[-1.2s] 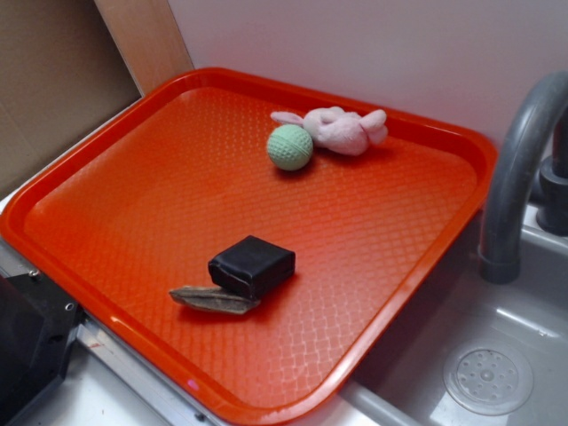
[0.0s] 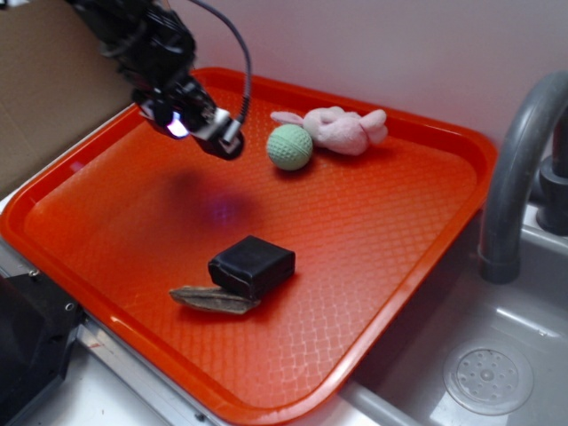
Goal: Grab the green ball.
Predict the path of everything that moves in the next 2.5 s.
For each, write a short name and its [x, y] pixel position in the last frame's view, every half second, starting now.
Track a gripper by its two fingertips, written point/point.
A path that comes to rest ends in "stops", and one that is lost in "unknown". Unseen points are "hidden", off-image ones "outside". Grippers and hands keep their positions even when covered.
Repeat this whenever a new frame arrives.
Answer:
green dimpled ball: [289, 147] [289, 147] [289, 147] [292, 143] [244, 140] [110, 71]
robot's right gripper: [186, 123]/[227, 136] [249, 132]/[287, 151] [269, 138]/[311, 149] [278, 129]/[300, 135] [255, 130]/[273, 136] [93, 57]/[113, 64]

